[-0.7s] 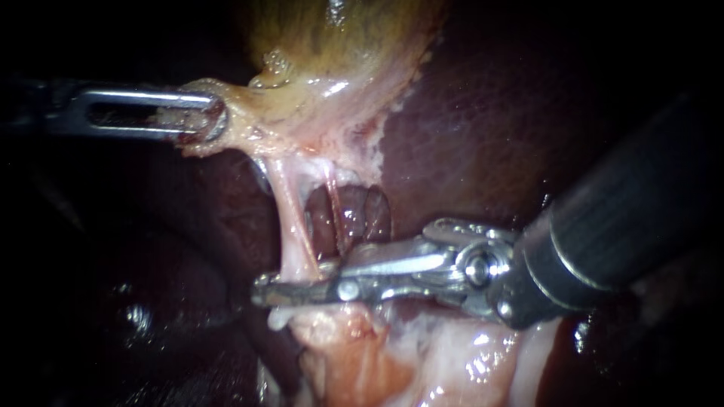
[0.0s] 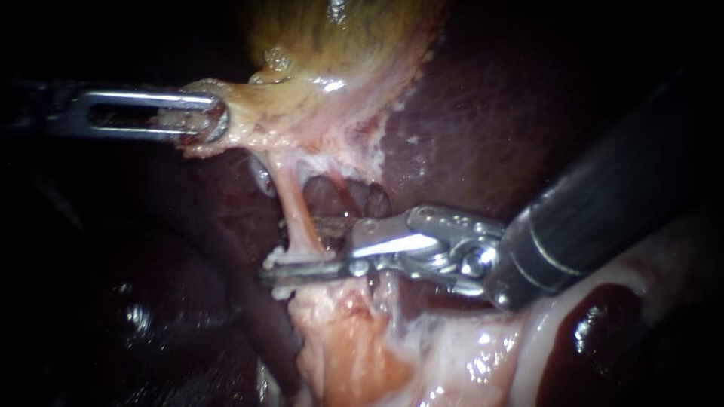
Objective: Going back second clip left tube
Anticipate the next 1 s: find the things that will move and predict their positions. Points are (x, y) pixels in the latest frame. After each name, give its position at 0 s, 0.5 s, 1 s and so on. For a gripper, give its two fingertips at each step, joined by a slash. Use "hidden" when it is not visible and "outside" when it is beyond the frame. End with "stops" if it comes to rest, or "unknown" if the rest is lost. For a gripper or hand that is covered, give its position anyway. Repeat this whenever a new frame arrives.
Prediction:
right gripper: (282, 225)/(259, 276) (399, 205)/(396, 275) (452, 188)/(450, 258)

